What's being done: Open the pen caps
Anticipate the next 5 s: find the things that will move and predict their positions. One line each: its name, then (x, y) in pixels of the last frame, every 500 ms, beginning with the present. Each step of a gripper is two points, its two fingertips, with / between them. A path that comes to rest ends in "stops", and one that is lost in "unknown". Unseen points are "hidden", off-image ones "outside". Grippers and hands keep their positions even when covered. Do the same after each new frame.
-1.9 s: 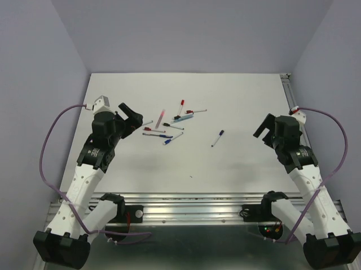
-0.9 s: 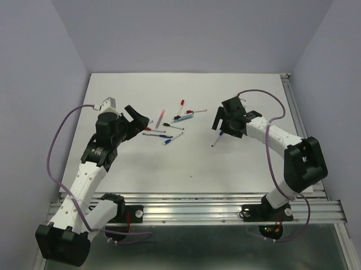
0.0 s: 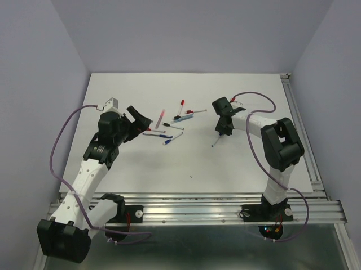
white marker with blue cap: (218, 138) (218, 146) (209, 150) (205, 153) (202, 153) (202, 152) (201, 152) (192, 179) (176, 167) (172, 167) (170, 167)
blue marker cap: (222, 133) (219, 138) (209, 142) (205, 144) (203, 144) (203, 143) (202, 142) hidden hidden (228, 162) (228, 162)
robot's left gripper: (136, 129)/(150, 120) (161, 137)/(175, 132) (203, 157)/(213, 162) (206, 154)/(211, 156) (205, 154)/(205, 154) (205, 154)/(205, 154) (205, 155)/(205, 155) (195, 190)/(196, 190) (174, 168)/(175, 168) (169, 166)/(170, 166) (160, 166)/(175, 165)
robot's right gripper: (221, 131)/(225, 133) (219, 135)/(221, 136) (207, 138)/(208, 138) (202, 141)/(203, 141) (201, 141)/(202, 141) (198, 143)/(201, 144) (199, 141)/(200, 141) (222, 111)/(224, 112) (229, 155)/(231, 156) (229, 162)/(232, 163) (225, 159)/(237, 164)

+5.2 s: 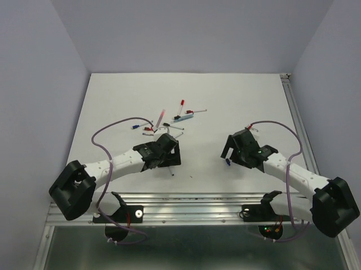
white marker with blue cap: (173, 138) hidden (173, 138) (173, 138) (174, 138) (175, 138) (177, 138) (181, 139) (185, 142) (188, 143) (189, 143)
blue marker cap: hidden hidden (167, 142) (167, 142) (168, 142) (171, 144) (175, 144) (180, 146) (187, 149) (190, 150) (191, 152)
robot's left gripper: (160, 162)/(178, 161) (161, 135)/(179, 133) (161, 134)/(178, 135) (162, 140)/(177, 142) (164, 139)/(178, 141) (173, 141)/(182, 143) (178, 140)/(180, 141) (183, 144)/(184, 144) (188, 142)/(189, 142) (193, 145)/(193, 144) (191, 147)/(192, 147)
robot's right gripper: (223, 155)/(240, 161) (219, 149)/(236, 155) (218, 151)/(234, 155) (221, 151)/(238, 156) (223, 154)/(240, 158) (226, 155)/(243, 160) (226, 155)/(243, 160) (226, 155)/(243, 160) (206, 161)/(218, 162) (189, 163)/(199, 161) (188, 156)/(193, 155)

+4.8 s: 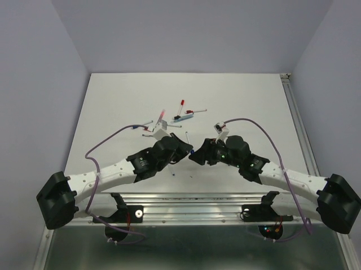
white marker with blue cap: (190, 143) (188, 144) (188, 145) (173, 139) (163, 137) (161, 156) (159, 175) (165, 177) stops
blue marker cap: (192, 151) (191, 152) (191, 153) (197, 172) (207, 179) hidden hidden hidden hidden hidden (222, 167)
robot's left gripper: (191, 146)/(191, 146) (191, 147)/(192, 147) (188, 146)/(192, 143) (183, 136)/(183, 136) (170, 133)/(171, 133) (160, 172)/(161, 171) (162, 178)/(163, 178) (165, 178)/(168, 176) (161, 177)/(171, 173) (154, 152)/(170, 144) (148, 146)/(163, 136)
robot's right gripper: (188, 157)/(196, 156) (189, 155)/(190, 155) (188, 158)/(189, 158) (193, 172)/(194, 172) (205, 182)/(206, 182) (214, 160)/(216, 161) (217, 166)/(219, 166) (221, 168)/(225, 169) (219, 167)/(229, 169) (213, 160)/(231, 161) (214, 158)/(232, 159)

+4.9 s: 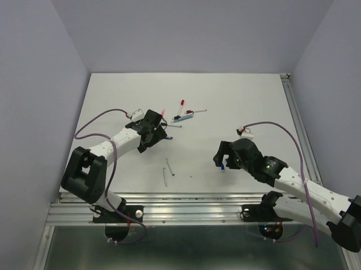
blue ballpoint pen: (157, 137) (157, 137) (157, 137) (157, 137) (155, 139) (154, 141) (149, 141) (146, 143) (163, 142) (178, 142) (181, 144)
clear and blue pen cap: (168, 138) (168, 138) (168, 138) (168, 138) (165, 143) (162, 146) (156, 148) (153, 151) (168, 152) (183, 154) (185, 155)
robot's left gripper: (147, 147)/(161, 137) (153, 145)/(168, 136) (156, 143)/(169, 134) (155, 143)/(166, 135) (152, 146)/(162, 139) (146, 147)/(156, 140) (143, 143)/(147, 140) (144, 141)/(144, 141) (161, 133)/(161, 133) (180, 143)/(180, 143) (180, 141)/(180, 141)
robot's right gripper: (214, 158)/(232, 159) (214, 158)/(232, 159) (213, 158)/(231, 159) (213, 158)/(231, 158) (215, 154)/(233, 155) (216, 156)/(233, 156) (217, 156)/(235, 157) (219, 156)/(236, 157) (201, 165)/(214, 160) (180, 165)/(191, 160) (178, 163)/(181, 162)

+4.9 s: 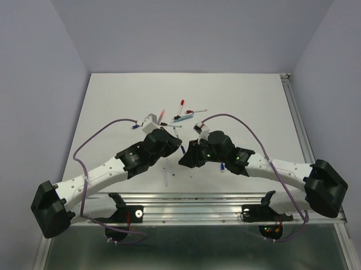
blue ballpoint pen: (180, 143) (183, 145) (177, 136) (161, 125) (160, 147) (158, 164) (159, 169) (161, 170) stops
clear and blue pen cap: (184, 155) (187, 156) (190, 165) (196, 178) (203, 172) hidden hidden hidden (218, 171) stops
robot's left gripper: (180, 141)/(180, 141) (180, 142)/(180, 142) (188, 141)/(188, 141) (161, 118)/(161, 118) (154, 156)/(154, 156) (156, 167)/(156, 167) (159, 169)/(160, 169) (154, 170)/(165, 166) (143, 143)/(159, 133) (140, 132)/(152, 121) (142, 134)/(151, 125)
robot's right gripper: (178, 163)/(181, 162) (179, 161)/(180, 161) (187, 168)/(188, 168) (190, 189)/(191, 189) (207, 172)/(208, 172) (215, 172)/(217, 172) (216, 171)/(220, 171) (216, 171)/(225, 171) (209, 160)/(227, 160) (212, 159)/(230, 159) (213, 157)/(232, 158)

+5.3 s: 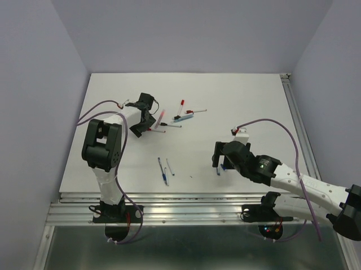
white marker with red cap: (155, 130) (155, 130) (155, 130) (149, 142) (150, 145) (152, 146) (159, 145) (162, 146) (177, 158) (180, 158) hidden
robot's left gripper: (141, 135)/(149, 126) (142, 131)/(149, 125) (144, 131)/(147, 128) (147, 133)/(149, 130) (150, 138)/(156, 135) (152, 141)/(159, 139) (156, 140)/(157, 140) (159, 137)/(161, 136) (175, 151)/(176, 150) (177, 150)/(178, 150) (166, 130)/(168, 129)
robot's right gripper: (213, 157)/(232, 157) (214, 156)/(233, 157) (214, 155)/(233, 155) (213, 154)/(232, 155) (213, 155)/(232, 155) (213, 154)/(232, 156) (214, 155)/(233, 157) (193, 161)/(208, 156) (177, 167)/(189, 164) (176, 165)/(177, 165) (170, 207)/(171, 206)

